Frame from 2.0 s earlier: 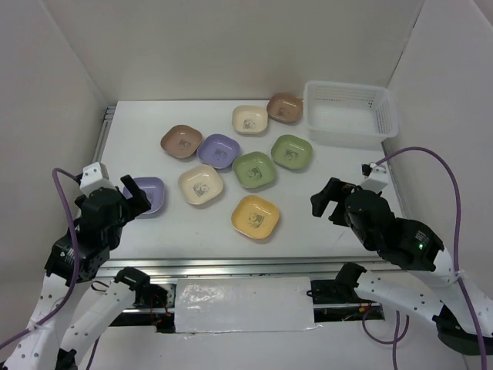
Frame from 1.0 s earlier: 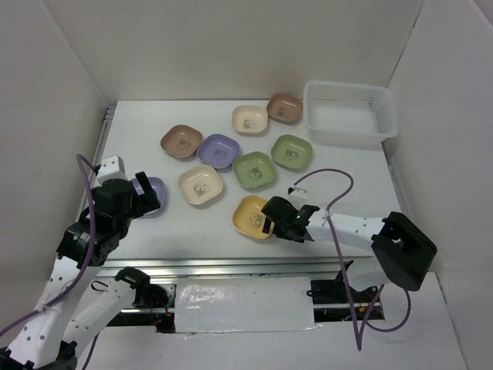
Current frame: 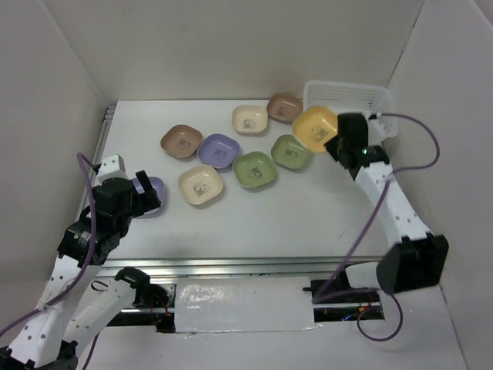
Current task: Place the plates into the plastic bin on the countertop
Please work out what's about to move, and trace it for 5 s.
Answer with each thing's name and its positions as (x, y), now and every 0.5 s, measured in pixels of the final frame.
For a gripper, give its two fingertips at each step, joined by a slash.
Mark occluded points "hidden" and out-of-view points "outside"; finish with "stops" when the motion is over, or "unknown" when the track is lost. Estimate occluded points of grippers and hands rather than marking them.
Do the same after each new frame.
yellow plate: (316, 129) (339, 90) (334, 118) (332, 128) stops
green plate: (254, 170) (254, 170) (254, 170) (254, 170) (254, 170) (254, 171) (263, 172) (314, 124) (340, 110) (335, 127) (335, 127)
white plastic bin: (350, 113) (351, 115) (353, 123) stops
robot's left gripper: (126, 200)/(155, 191) (130, 200)/(158, 192) (132, 199)/(160, 192) (133, 199)/(162, 191) (134, 198)/(163, 192) (135, 198)/(163, 192) (135, 198)/(164, 192) (135, 198)/(163, 191) (136, 199)/(164, 193) (138, 199)/(166, 193) (126, 203)/(154, 193)
robot's right gripper: (331, 148)/(331, 148) (351, 111)/(351, 111) (339, 124)/(348, 137) (317, 94)/(339, 110) (272, 174)/(293, 181) (270, 176)/(280, 180) (276, 188)/(276, 188) (337, 134)/(337, 134) (348, 131)/(348, 131) (335, 105)/(345, 127) (238, 151)/(261, 156)

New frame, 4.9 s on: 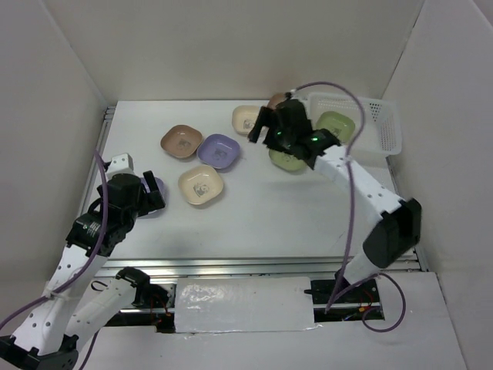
cream plate: (201, 185) (196, 183) (200, 189) (200, 190) (205, 171) (297, 135) (340, 121) (336, 126) stops
green plate: (290, 153) (290, 153) (290, 153) (290, 153) (290, 153) (290, 153) (290, 153) (290, 153) (290, 153) (290, 153) (266, 146)
robot's left gripper: (129, 201)/(158, 193) (119, 205)/(148, 193) (121, 204)/(150, 193) (122, 204)/(150, 193) (122, 204)/(150, 193) (122, 204)/(150, 193) stops
robot's right gripper: (250, 136)/(273, 144) (218, 188)/(238, 187) (218, 191)/(237, 190) (220, 190)/(225, 190) (225, 180)/(225, 180) (353, 119)/(353, 119) (347, 125)/(352, 142) (316, 110)/(333, 130) (296, 165)/(312, 182) (296, 165)/(303, 172) (279, 167)/(279, 167)

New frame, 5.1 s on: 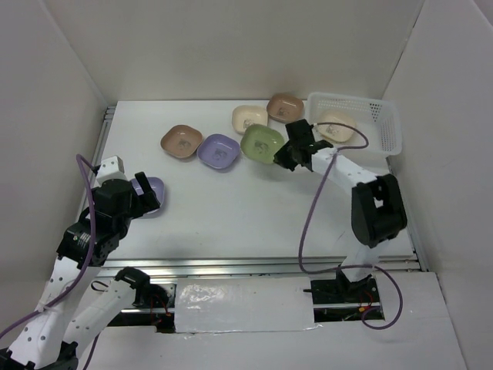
green plate: (262, 144) (337, 87) (334, 125) stops
purple plate: (218, 151) (218, 151) (218, 151) (218, 151) (218, 151) (214, 150) (216, 151) (292, 101) (337, 114) (347, 119) (340, 123)
robot's right gripper: (277, 161)/(277, 161) (351, 105)/(351, 105) (346, 135)/(351, 140) (334, 101)/(351, 117) (233, 144)/(251, 155) (230, 153)/(235, 157) (234, 159)/(234, 159) (294, 118)/(294, 118) (354, 132)/(354, 132) (352, 140)/(352, 140) (347, 124)/(343, 137)

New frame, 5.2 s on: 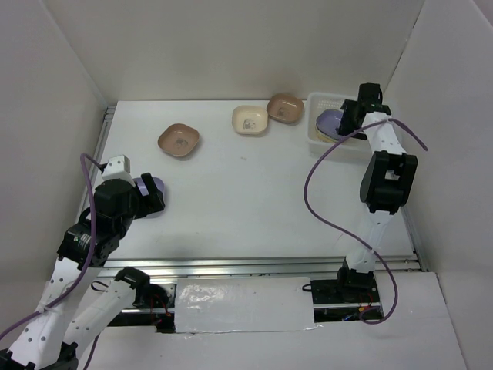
purple plate: (144, 196) (144, 196) (147, 193) (161, 191) (200, 183) (258, 149) (335, 87) (339, 117) (337, 123) stops
brown plate: (179, 140) (179, 140) (179, 140) (179, 140) (179, 140) (179, 140) (179, 140) (179, 140) (179, 140) (181, 138) (200, 147)
robot's left gripper: (133, 199)/(161, 192) (127, 202)/(155, 190) (137, 211)/(153, 190) (152, 206)/(152, 206) (174, 208)/(174, 208) (166, 195)/(188, 183) (163, 188)/(187, 176) (163, 176)/(186, 164) (156, 169)/(173, 152) (164, 151)/(172, 140) (175, 153)/(175, 153)
robot's right gripper: (342, 110)/(338, 129) (269, 91)/(283, 110) (236, 189)/(254, 194) (229, 190)/(248, 192) (204, 177)/(225, 172) (238, 177)/(238, 177) (356, 92)/(356, 92) (349, 115)/(361, 127) (316, 114)/(338, 127) (264, 186)/(288, 189) (260, 172)/(284, 174)

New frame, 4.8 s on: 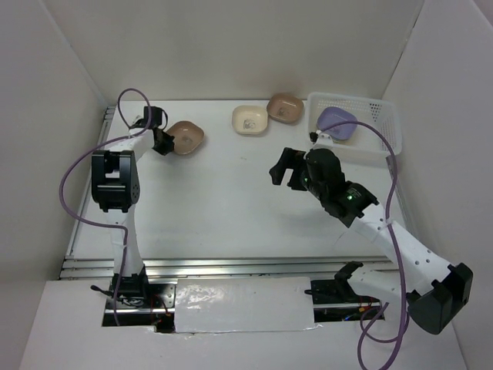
brown plate: (184, 137) (219, 159) (236, 168) (316, 119) (338, 108) (337, 121) stops
cream plate: (250, 119) (250, 119) (250, 119) (250, 119) (250, 119) (250, 119) (250, 119) (250, 119) (236, 135) (245, 163) (283, 145)
robot's left gripper: (171, 150)/(171, 150) (200, 163)/(200, 163) (203, 169)/(211, 167) (176, 168)/(201, 161) (185, 175)/(210, 169) (197, 162)/(221, 156) (214, 122)/(232, 115) (223, 125)/(239, 119) (221, 139)/(221, 139) (229, 166)/(229, 166) (201, 174)/(228, 166)
robot's right gripper: (271, 170)/(296, 174) (238, 156)/(262, 154) (245, 162)/(246, 162) (345, 128)/(347, 129) (357, 108)/(359, 109) (353, 88)/(371, 103) (286, 165)/(304, 173) (287, 173)/(303, 177) (285, 174)/(302, 178) (255, 175)/(270, 178) (288, 165)/(288, 165)

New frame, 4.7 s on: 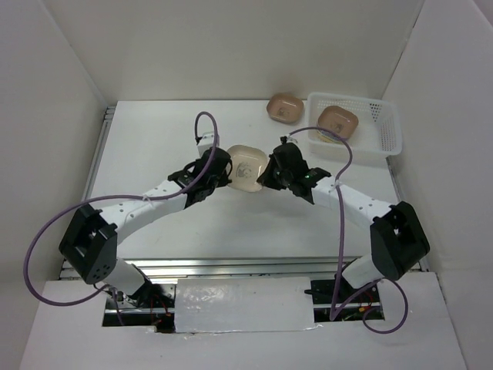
cream plate: (246, 168) (301, 133) (345, 108) (338, 121) stops
brown plate: (285, 108) (285, 108) (285, 108) (285, 108) (285, 108) (285, 108) (285, 108) (285, 108) (279, 108) (284, 100) (348, 63)
robot's left gripper: (223, 174)/(225, 173) (186, 182)/(212, 175) (160, 200)/(189, 199) (153, 202)/(182, 200) (156, 201)/(185, 199) (160, 201)/(188, 201) (164, 202)/(192, 203) (166, 201)/(193, 203) (168, 202)/(195, 205) (165, 201)/(192, 203) (161, 200)/(188, 201)
robot's right gripper: (261, 180)/(261, 180) (331, 122)/(331, 122) (351, 123)/(353, 125) (330, 92)/(350, 105) (258, 121)/(278, 120) (256, 124)/(274, 111) (265, 122)/(280, 108) (273, 125)/(280, 117) (282, 122)/(282, 122) (243, 125)/(243, 125) (330, 68)/(330, 68)

